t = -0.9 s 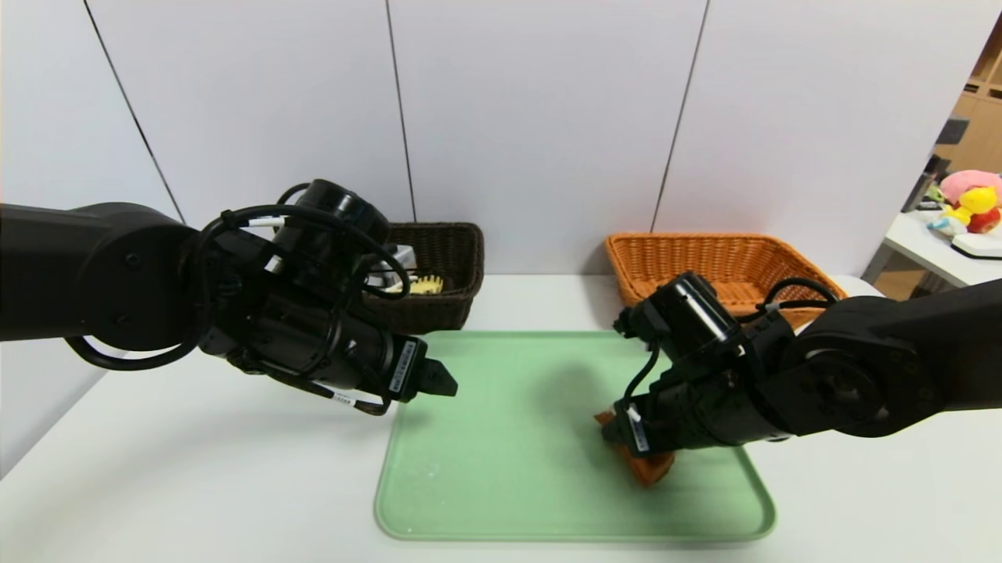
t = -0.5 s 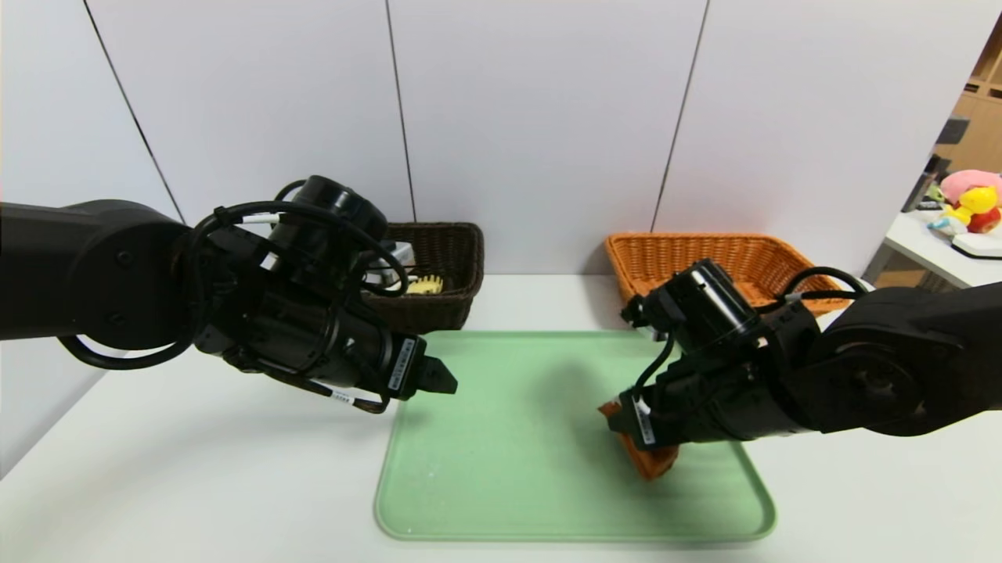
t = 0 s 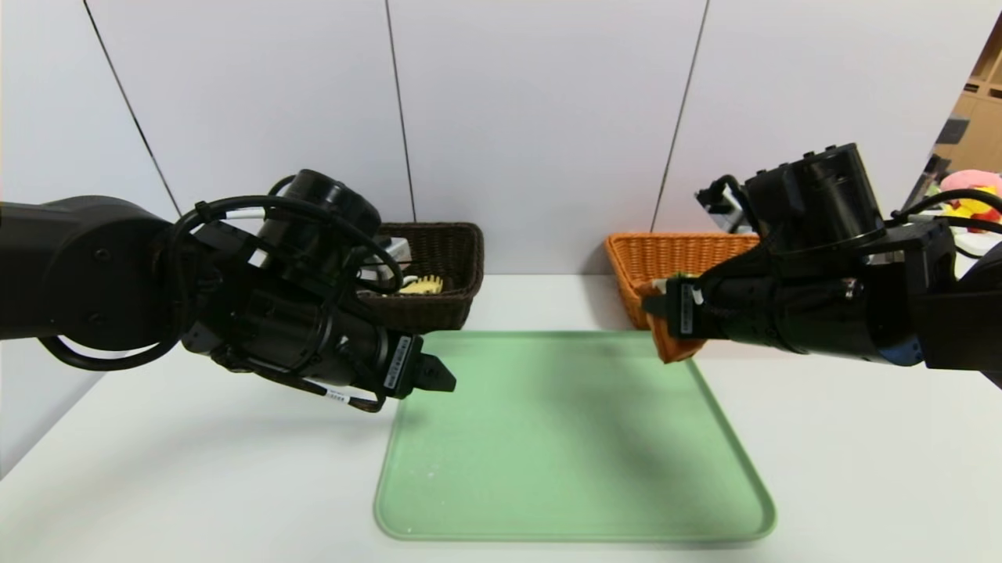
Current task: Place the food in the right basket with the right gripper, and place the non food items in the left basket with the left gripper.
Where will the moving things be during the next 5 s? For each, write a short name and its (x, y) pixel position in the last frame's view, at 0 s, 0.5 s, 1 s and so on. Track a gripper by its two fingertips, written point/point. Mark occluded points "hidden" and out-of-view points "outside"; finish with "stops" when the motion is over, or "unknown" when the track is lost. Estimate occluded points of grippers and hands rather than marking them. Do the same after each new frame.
brown waffle: (675, 322) (701, 253) (717, 228) (711, 239) (708, 253) (706, 263) stops
left gripper: (454, 386)/(449, 377) (456, 385)/(451, 375) (460, 382)/(454, 372) (464, 380)/(457, 371) (465, 383)/(459, 374) (463, 381)/(457, 372) (433, 352)/(427, 342) (403, 322)/(397, 311) (353, 307)/(348, 297) (221, 367)/(217, 357) outside
right gripper: (642, 305)/(659, 297) (675, 236)/(690, 233) (695, 214)/(709, 213) (689, 229)/(704, 226) (685, 243)/(702, 239) (677, 245)/(708, 241) (689, 244)/(714, 239) (701, 243)/(719, 237) (745, 254)/(757, 248) outside outside

